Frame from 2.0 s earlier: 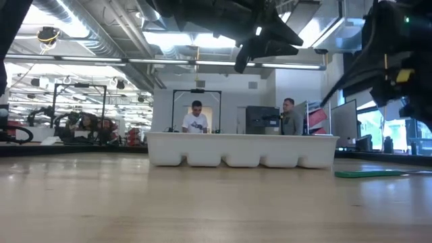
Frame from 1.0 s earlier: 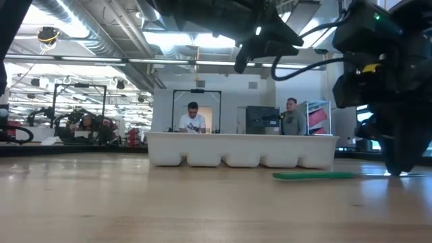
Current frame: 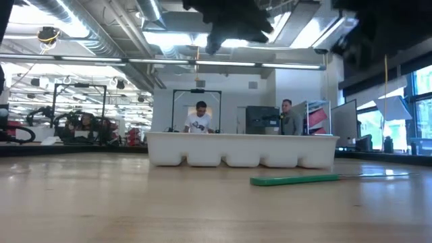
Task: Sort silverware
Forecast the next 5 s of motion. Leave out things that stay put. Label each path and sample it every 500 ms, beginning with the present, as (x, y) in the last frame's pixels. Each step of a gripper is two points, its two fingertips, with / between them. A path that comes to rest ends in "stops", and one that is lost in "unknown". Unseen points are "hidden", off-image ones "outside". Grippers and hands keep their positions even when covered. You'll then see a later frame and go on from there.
green-handled knife: (331, 178) (331, 178) (331, 178) (331, 178) (330, 178) (327, 177) (297, 176) (271, 176) (264, 176) (258, 175) (260, 175)
robot's left gripper: (267, 40)/(271, 32) (323, 58)/(331, 47) (330, 115)/(349, 96) (320, 139)/(337, 133) (314, 173)/(331, 176) (296, 187)/(305, 189) (247, 189)/(250, 191) (202, 204)/(205, 206) (209, 201)/(214, 202) (213, 192)/(213, 192) (237, 168)/(243, 166)
robot's right gripper: (375, 62)/(363, 70) outside/(374, 5) outside outside outside outside outside stops

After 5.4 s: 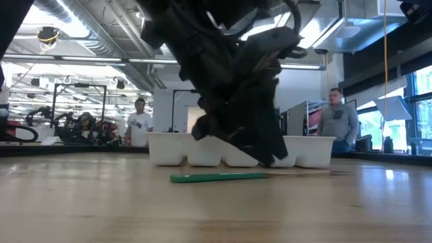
green-handled knife: (261, 175) (259, 175) (259, 175) (259, 175) (259, 175) (251, 175) (243, 174) (227, 171) (227, 133) (220, 105) (195, 104)
robot's left gripper: (269, 162)/(280, 157) (270, 167)/(280, 164) (272, 163)/(282, 159) (258, 168)/(267, 166) (257, 167)/(267, 165) (236, 184)/(243, 186) (220, 198)/(220, 198) (219, 174)/(220, 174) (226, 143)/(228, 142) (240, 88)/(243, 86) (199, 101)/(202, 100)

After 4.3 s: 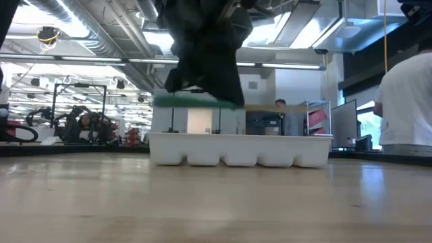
green-handled knife: (230, 105) (205, 104) (183, 110) (171, 123) hidden hidden hidden hidden hidden hidden hidden
robot's left gripper: (235, 110)/(237, 108) (222, 89)/(225, 88) (182, 109)/(184, 109) (171, 134)/(174, 133) (172, 144)/(181, 142) (178, 97)/(190, 92) (122, 30)/(129, 25) (89, 56)/(96, 53) (103, 69)/(106, 64) (108, 77)/(108, 71) (113, 72)/(112, 66)
robot's right gripper: outside outside outside outside/(419, 0) outside/(419, 1) outside (399, 20)/(396, 26) (378, 28)/(376, 35) (352, 35)/(351, 42) (343, 57)/(342, 64) (338, 66)/(338, 73)

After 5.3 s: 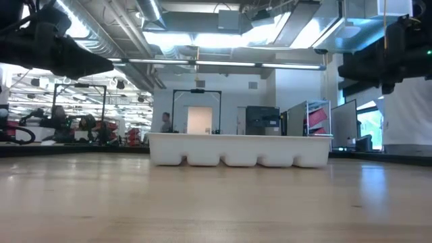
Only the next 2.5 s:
robot's right gripper: (338, 72)/(339, 76) (336, 80)/(337, 84) (342, 87)/(339, 89) (352, 84)/(345, 87) stops

